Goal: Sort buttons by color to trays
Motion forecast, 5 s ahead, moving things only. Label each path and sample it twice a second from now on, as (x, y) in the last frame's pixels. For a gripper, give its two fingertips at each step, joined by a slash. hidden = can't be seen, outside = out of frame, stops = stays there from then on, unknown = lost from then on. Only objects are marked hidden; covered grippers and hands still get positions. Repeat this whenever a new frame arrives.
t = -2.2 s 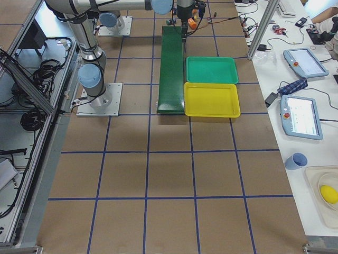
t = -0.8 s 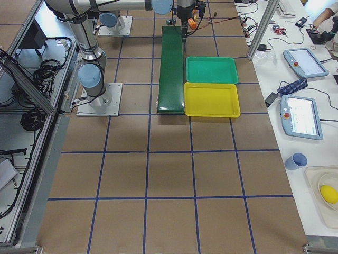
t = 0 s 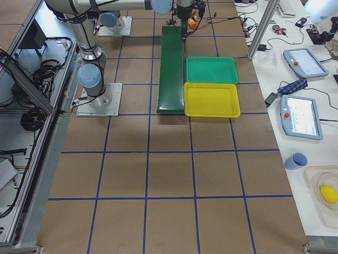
robot's left gripper: outside outside outside outside outside outside outside/(182, 1) (189, 0)/(186, 6) (192, 2)/(188, 8) (193, 5)/(189, 10) (193, 7)/(189, 12)

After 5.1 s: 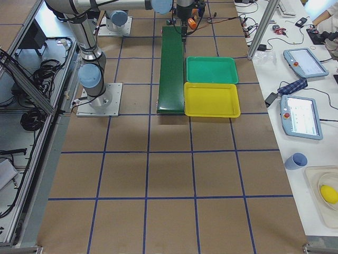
plain orange cylinder: (194, 12) (194, 12) (194, 12) (194, 12) (194, 12) hidden hidden (176, 18) (175, 20) (173, 23) (172, 26)
robot's left gripper: (193, 7)/(189, 12) (194, 6)/(190, 11) (194, 6)/(190, 11) (194, 8)/(190, 13) (193, 8)/(189, 13) (190, 2)/(188, 6) (182, 2)/(182, 6) (176, 11)/(178, 16) (173, 19)/(174, 24) (172, 21)/(172, 27) (172, 23)/(172, 28)

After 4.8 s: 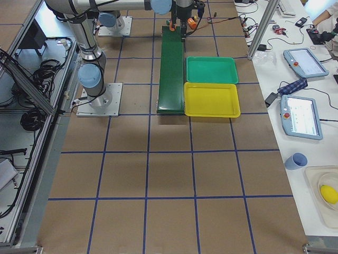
plain orange cylinder: (172, 25) (172, 28) (173, 30) (173, 31) (173, 33) (173, 35) (173, 37) (173, 38) (173, 40) (173, 42) (173, 44)
robot's left gripper: (172, 22)/(172, 28) (172, 23)/(172, 29) (175, 18)/(174, 24) (179, 12)/(180, 18) (185, 9)/(187, 15) (189, 11)/(192, 16) (191, 15)/(195, 20) (192, 16)/(196, 22) stops

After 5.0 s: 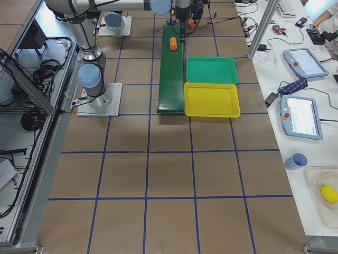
plain orange cylinder: (173, 44) (173, 46) (173, 48) (173, 50) (173, 52) (173, 54) (173, 56) (173, 58) (173, 61) (173, 63) (173, 66)
orange cylinder with white print: (192, 24) (192, 24) (192, 24) (192, 24) (192, 24) (192, 24) (191, 24) (187, 23) (183, 23) (178, 22) (177, 25)
robot's left gripper: (190, 17)/(194, 23) (189, 18)/(194, 24) (190, 18)/(194, 24) (190, 17)/(194, 23) (190, 18)/(194, 24) (190, 19)/(194, 24) (190, 20)/(194, 26) (191, 19)/(196, 24) (188, 16)/(191, 21) (179, 18)/(180, 24) (176, 21)/(177, 26)

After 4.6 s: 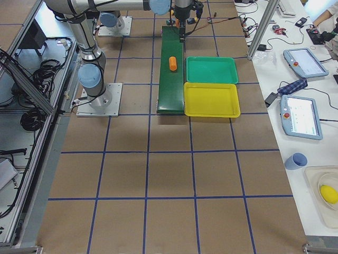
plain orange cylinder: (173, 63) (173, 66) (173, 68) (173, 71) (173, 73) (173, 75) (173, 78) (173, 81) (173, 84) (173, 86) (173, 89)
orange cylinder with white print: (178, 22) (177, 26) (175, 29) (175, 30) (175, 32) (175, 33) (175, 36) (175, 38) (175, 39) (175, 41) (175, 43)
yellow push button: (192, 20) (192, 20) (192, 20) (192, 20) (192, 20) (192, 20) (192, 20) (192, 20) (192, 20) (189, 21) (182, 22)
robot's left gripper: (178, 19)/(180, 24) (176, 21)/(177, 26) (175, 22)/(175, 28) (176, 18)/(177, 24) (180, 6)/(183, 11) (185, 3)/(188, 9) (189, 10)/(192, 15) (190, 16)/(193, 22) (189, 20)/(191, 23) (187, 16)/(189, 18) (177, 16)/(178, 19)

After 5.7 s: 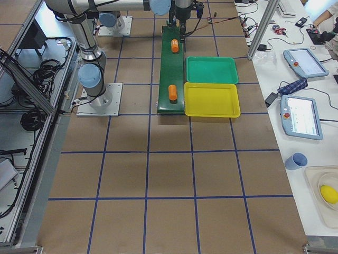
plain orange cylinder: (173, 93) (172, 95) (172, 98) (172, 101) (172, 104) (172, 108) (173, 116) (173, 130) (174, 136) stops
orange cylinder with white print: (175, 46) (175, 48) (175, 50) (175, 52) (175, 54) (175, 57) (175, 59) (175, 61) (175, 63) (174, 65) (174, 67)
yellow push button: (173, 24) (173, 26) (174, 29) (174, 31) (174, 33) (174, 34) (174, 36) (174, 38) (174, 40) (174, 42) (174, 43)
robot's left gripper: (170, 23)/(170, 26) (171, 25)/(171, 28) (172, 24)/(172, 28) (174, 13)/(174, 19) (174, 3)/(176, 10) (172, 6)/(175, 12) (171, 12)/(174, 18) (171, 17)/(173, 23) (171, 20)/(173, 23) (175, 16)/(177, 18) (180, 12)/(180, 14)

